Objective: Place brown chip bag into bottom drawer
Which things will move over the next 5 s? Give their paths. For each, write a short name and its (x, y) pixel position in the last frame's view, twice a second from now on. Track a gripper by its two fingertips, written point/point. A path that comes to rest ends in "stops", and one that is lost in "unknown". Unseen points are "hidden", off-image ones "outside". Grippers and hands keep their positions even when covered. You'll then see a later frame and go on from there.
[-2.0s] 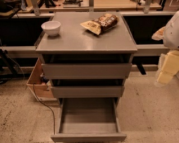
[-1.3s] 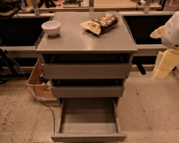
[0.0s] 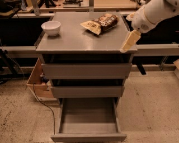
brown chip bag: (101, 24) (101, 24) (101, 24) (101, 24) (101, 24) (101, 24) (100, 25) (98, 25) (98, 24) (98, 25) (98, 29)
robot gripper: (123, 51)/(127, 18) (110, 45)/(117, 17) (97, 39)/(107, 15) (90, 33)/(104, 14) (88, 28)/(104, 13) (87, 26)/(102, 15) (87, 25)/(98, 18) (92, 20)/(95, 19) (92, 19)/(95, 17) (92, 19)/(94, 17) (91, 21)/(93, 18)

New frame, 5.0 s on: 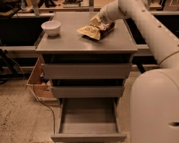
brown chip bag: (98, 29) (98, 29) (98, 29) (98, 29) (98, 29) (98, 29) (98, 29) (97, 29) (94, 30) (91, 31) (88, 32)
robot gripper: (91, 21)/(93, 18) (89, 28)/(92, 24) (88, 31)/(91, 26) (86, 39)/(95, 21) (86, 39)/(99, 19) (87, 37)/(101, 19) (89, 34)/(100, 19) (91, 30)/(97, 23) (90, 28)/(94, 24) (89, 27)/(91, 23) (88, 26)/(91, 23)

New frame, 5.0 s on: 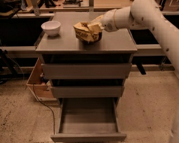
brown chip bag: (88, 32) (93, 39) (98, 51) (102, 54) (103, 60) (106, 70) (110, 85) (110, 93) (109, 103) (109, 107) (108, 114)
robot gripper: (88, 26)/(91, 23) (93, 34)/(96, 30) (98, 48)/(101, 44) (103, 53)/(105, 49) (105, 60)/(107, 57) (108, 70)/(110, 67) (111, 78)/(113, 75) (110, 86)/(112, 83) (108, 96)/(110, 93) (108, 99)/(110, 96) (108, 108)/(109, 105)

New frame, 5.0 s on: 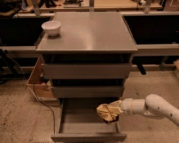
brown chip bag: (108, 114) (106, 117) (102, 115) (97, 113) (93, 110) (94, 113) (96, 117) (97, 119) stops
robot gripper: (108, 108)/(109, 105) (106, 112)/(108, 109) (102, 111)/(103, 108) (97, 108)/(98, 106) (93, 107)/(95, 104) (95, 112)/(96, 109) (98, 119)/(99, 116) (100, 127)/(106, 114) (106, 125)/(112, 107) (112, 118)/(119, 98) (119, 111)/(126, 89)

